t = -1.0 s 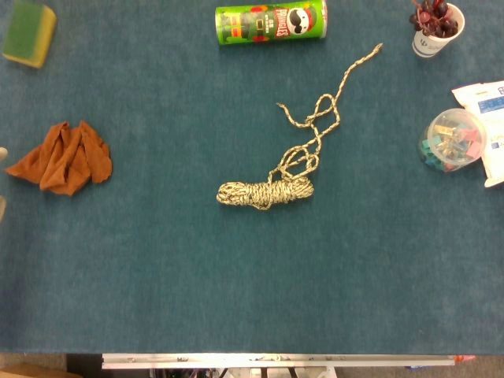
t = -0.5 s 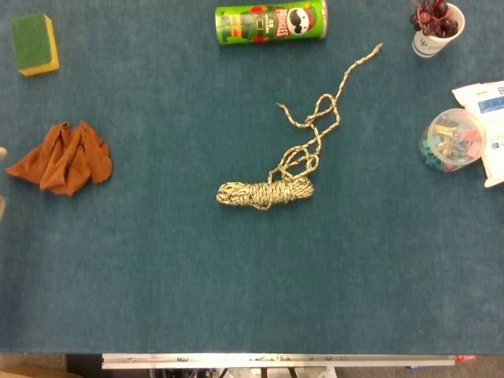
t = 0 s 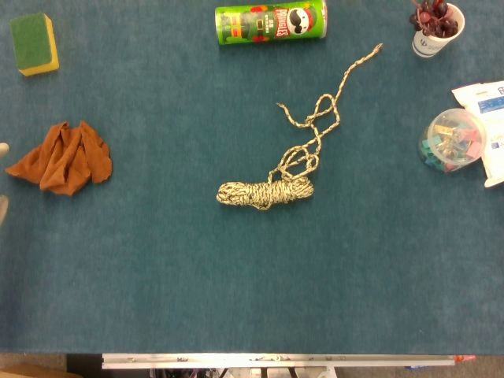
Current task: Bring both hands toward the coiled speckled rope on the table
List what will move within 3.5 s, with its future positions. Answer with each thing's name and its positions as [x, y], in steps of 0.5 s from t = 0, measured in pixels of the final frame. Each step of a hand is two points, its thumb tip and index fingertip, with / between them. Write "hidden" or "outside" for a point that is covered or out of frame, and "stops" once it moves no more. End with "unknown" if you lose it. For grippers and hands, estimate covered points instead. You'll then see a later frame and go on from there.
left robot hand: [4, 199]/[5, 147] [8, 198]/[9, 140] [1, 192]/[4, 136] [0, 199]/[4, 134] [11, 196]/[34, 136] [48, 191]/[99, 154] [92, 218]/[152, 203] [110, 239]/[171, 239]
right robot hand: outside outside outside outside [489, 209]/[465, 157] [453, 238]/[398, 197] [423, 259]/[360, 229] [414, 265]/[350, 237]

